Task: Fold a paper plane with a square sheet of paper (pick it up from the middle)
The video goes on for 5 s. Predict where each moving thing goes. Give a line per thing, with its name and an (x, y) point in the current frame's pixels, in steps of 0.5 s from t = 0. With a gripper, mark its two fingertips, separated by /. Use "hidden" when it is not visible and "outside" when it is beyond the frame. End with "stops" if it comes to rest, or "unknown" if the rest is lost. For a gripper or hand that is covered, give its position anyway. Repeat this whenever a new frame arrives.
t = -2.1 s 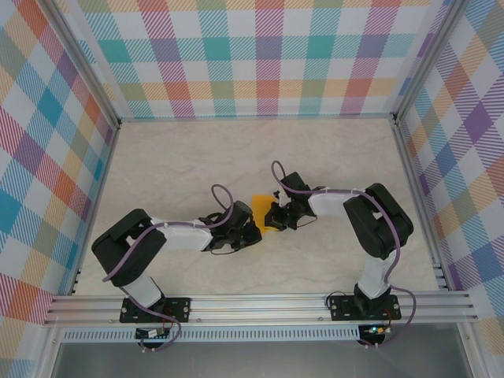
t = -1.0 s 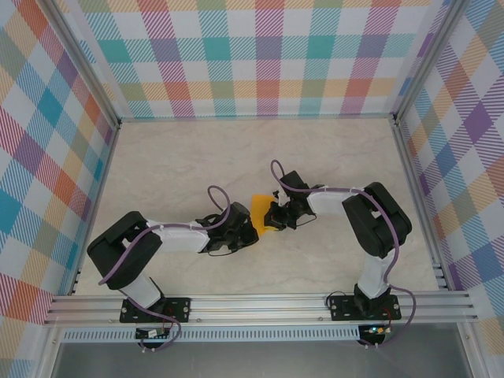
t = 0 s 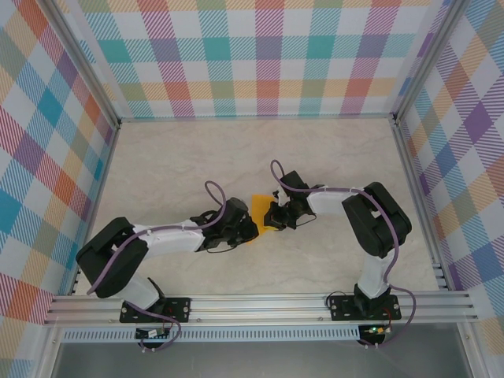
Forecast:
robot's left gripper: (254, 233)/(256, 232) (253, 237)/(253, 237) (253, 237)/(253, 237) (253, 237)/(253, 237) (253, 237)/(253, 237) (254, 236)/(254, 236) (253, 236)/(256, 235) (257, 220)/(260, 219) (252, 224)/(254, 223) stops
robot's right gripper: (265, 228)/(265, 228) (264, 227)/(265, 227) (259, 232)/(260, 232) (259, 233)/(259, 234) (258, 231)/(258, 231) (276, 219)/(276, 219) (287, 209)/(292, 212) (278, 216)/(288, 223) (273, 218)/(280, 224) (272, 219)/(279, 224) (268, 216)/(275, 221)

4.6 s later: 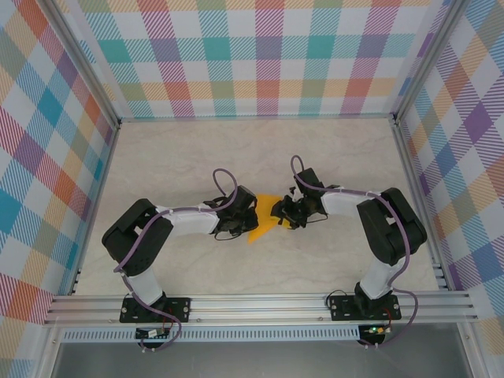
robot's left gripper: (252, 223)/(254, 223) (252, 224)/(254, 223) (250, 223)/(254, 222) (235, 214)/(250, 210) (231, 210)/(249, 210) (222, 210)/(242, 211) (221, 212)/(241, 213) (228, 216)/(247, 219) (235, 216)/(252, 221) (236, 217)/(252, 222) (247, 219)/(257, 224)
robot's right gripper: (271, 218)/(278, 223) (267, 215)/(274, 220) (266, 219)/(267, 221) (270, 213)/(270, 213) (268, 205)/(268, 205) (257, 206)/(257, 206) (255, 215)/(255, 215) (272, 213)/(272, 214) (272, 213)/(272, 213) (272, 204)/(273, 204) (267, 211)/(267, 212)

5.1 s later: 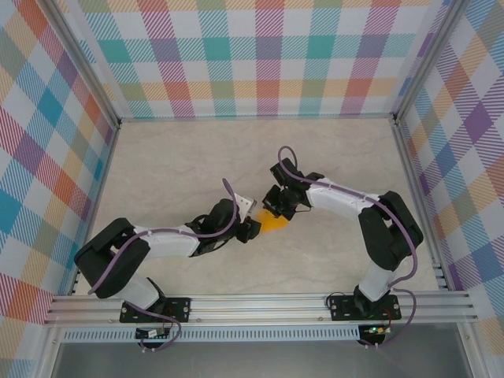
robot's left gripper: (250, 219)/(259, 224) (259, 219)/(265, 223) (263, 220)/(263, 220) (262, 222)/(262, 222) (262, 224)/(262, 224) (267, 224)/(267, 224) (268, 224)/(268, 224) (267, 225)/(269, 225) (261, 227)/(267, 226) (255, 222)/(262, 221) (267, 223)/(269, 222)
robot's right gripper: (267, 211)/(267, 211) (266, 213)/(267, 213) (265, 212)/(267, 214) (265, 201)/(278, 214) (275, 206)/(290, 217) (271, 211)/(282, 218) stops

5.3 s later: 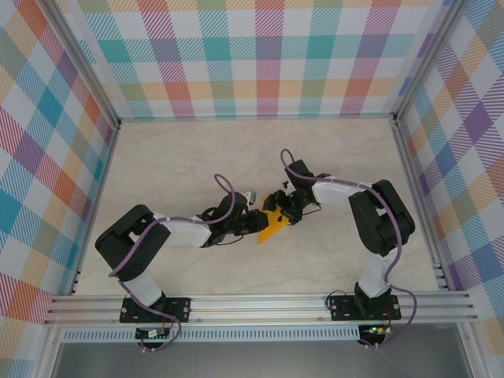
robot's right gripper: (266, 212)/(280, 220) (267, 213)/(279, 220) (269, 214)/(280, 220) (270, 215)/(280, 221) (270, 215)/(280, 221) (270, 215)/(280, 222) (270, 215)/(280, 221) (270, 214)/(280, 221) (269, 213)/(281, 221) (269, 213)/(281, 221) (276, 215)/(288, 222)

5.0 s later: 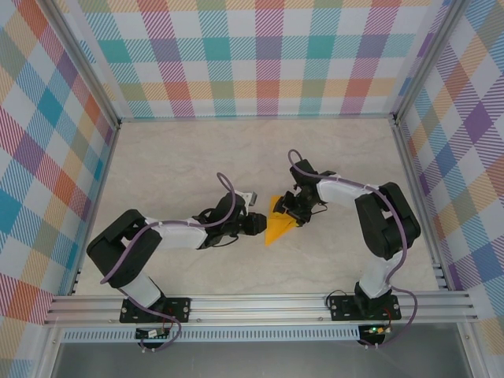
robot's left gripper: (260, 221)/(266, 222) (261, 225)/(269, 227) (268, 227)/(278, 232) (271, 226)/(279, 231) (275, 229)/(276, 229) (275, 226)/(276, 226) (276, 226)/(276, 226) (275, 225)/(275, 225) (274, 224)/(277, 223) (274, 223)/(279, 222) (265, 221)/(270, 219)
robot's right gripper: (277, 215)/(288, 222) (278, 215)/(287, 221) (276, 213)/(284, 220) (275, 211)/(283, 218) (280, 209)/(289, 217) (290, 209)/(302, 217) (286, 215)/(296, 222) (278, 214)/(287, 220) stops

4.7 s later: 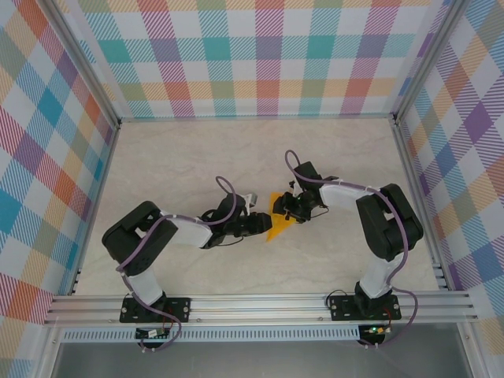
robot's right gripper: (276, 214)/(287, 218) (274, 213)/(287, 219) (274, 212)/(287, 219) (274, 212)/(287, 219) (276, 213)/(287, 219) (276, 213)/(287, 219) (275, 212)/(287, 218) (278, 201)/(288, 206) (274, 212)/(278, 214) (278, 214)/(281, 216) (280, 211)/(283, 213)

